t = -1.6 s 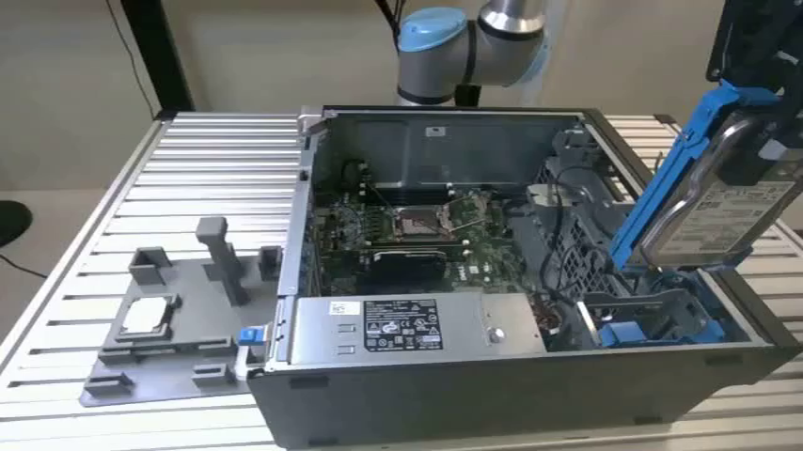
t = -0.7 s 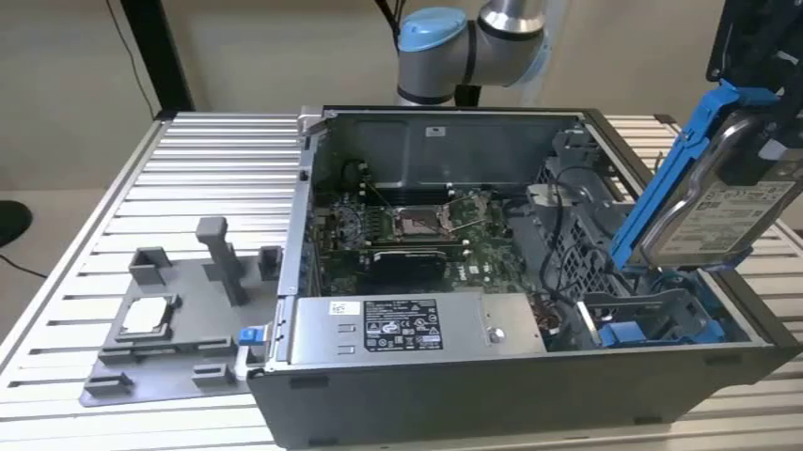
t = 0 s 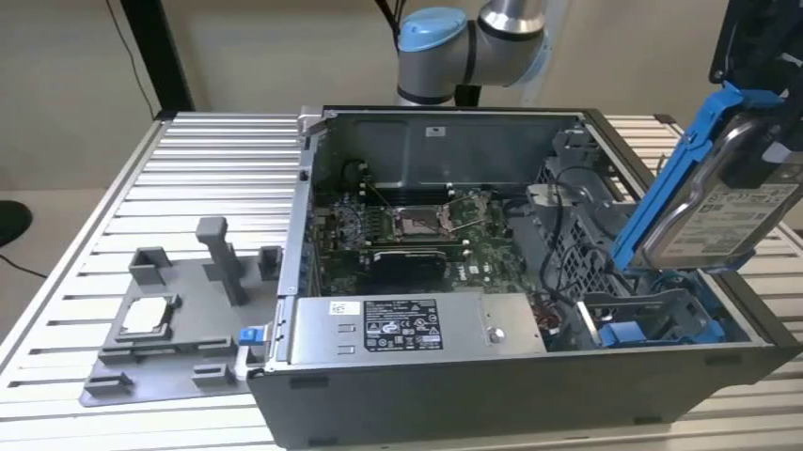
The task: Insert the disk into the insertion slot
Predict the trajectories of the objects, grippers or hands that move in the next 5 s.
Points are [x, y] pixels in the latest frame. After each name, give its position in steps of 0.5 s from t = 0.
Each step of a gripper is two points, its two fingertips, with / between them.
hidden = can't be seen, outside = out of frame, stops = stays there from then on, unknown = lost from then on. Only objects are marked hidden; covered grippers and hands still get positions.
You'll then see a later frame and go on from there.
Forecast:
hard disk in blue caddy: [723, 185] [724, 195] [722, 203] [717, 211] [711, 219] [704, 228] [695, 237] [688, 245] [685, 249] stops
gripper: [725, 167]/[725, 167] [731, 176]/[731, 176] [729, 184]/[729, 184] [721, 194]/[721, 194] [713, 203]/[713, 203] [705, 211]/[705, 211] [697, 219]/[697, 219] [690, 228]/[690, 228] [685, 233]/[685, 233] stops

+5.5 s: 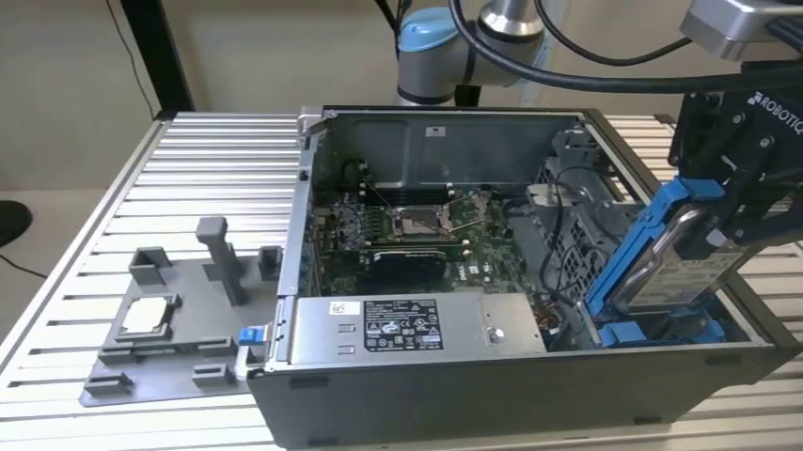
hard disk in blue caddy: [679, 254] [676, 257] [675, 258] [674, 257] [671, 261] [668, 265] [661, 277] [646, 303] [632, 328] [624, 343] [624, 343]
gripper: [682, 239]/[682, 239] [678, 244]/[678, 244] [677, 243]/[677, 243] [675, 241]/[675, 241] [673, 244]/[673, 244] [670, 249]/[670, 249] [668, 253]/[668, 253] [667, 253]/[667, 253] [654, 219]/[697, 278] [650, 207]/[708, 287] [649, 207]/[708, 287]

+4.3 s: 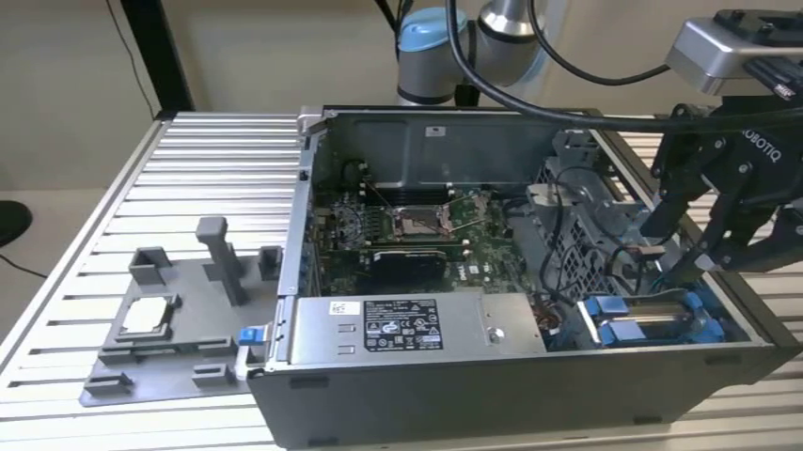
gripper: [650, 207]/[708, 287] [650, 207]/[708, 287] [649, 207]/[707, 288] [648, 209]/[706, 289] [648, 209]/[706, 289] [649, 207]/[705, 287] [652, 203]/[707, 284] [648, 204]/[701, 283] [646, 205]/[697, 283] stops

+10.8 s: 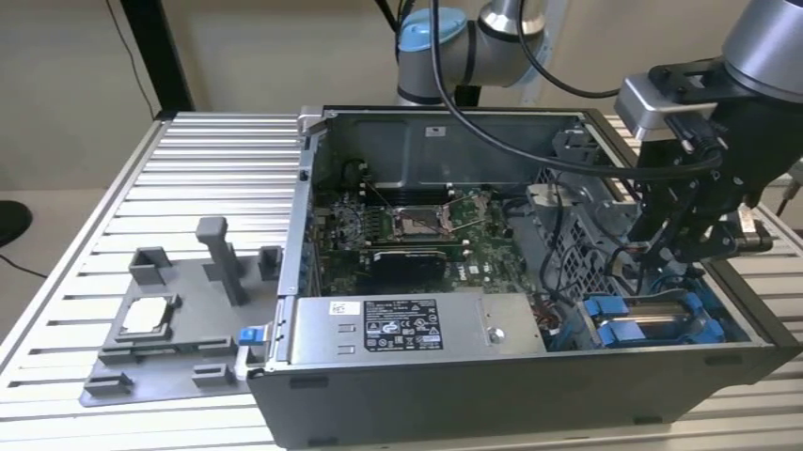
black cable connector: [649, 253] [649, 253] [649, 253] [649, 253] [648, 253] [648, 252] [647, 252] [647, 252] [652, 252] [660, 254] [664, 260]
gripper: [634, 207]/[677, 280] [635, 207]/[679, 279] [636, 206]/[680, 279] [636, 206]/[680, 278] [650, 248]/[650, 248] [650, 248]/[650, 248] [650, 248]/[650, 248] [650, 248]/[650, 248] [654, 248]/[654, 248] [663, 252]/[663, 252] [668, 258]/[668, 258]

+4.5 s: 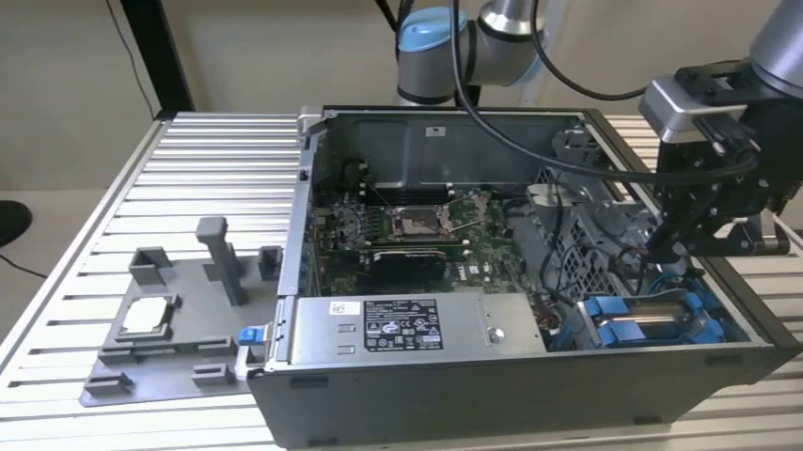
black cable connector: [660, 254] [664, 260] [666, 264] [667, 268] [666, 270] [666, 271] [665, 272] [663, 275] [663, 278] stops
gripper: [663, 252]/[663, 252] [668, 258]/[668, 258] [671, 264]/[671, 264] [671, 271]/[671, 271] [670, 273]/[670, 273] [670, 273]/[670, 273] [670, 274]/[670, 274] [668, 277]/[668, 277] [670, 280]/[670, 280] stops

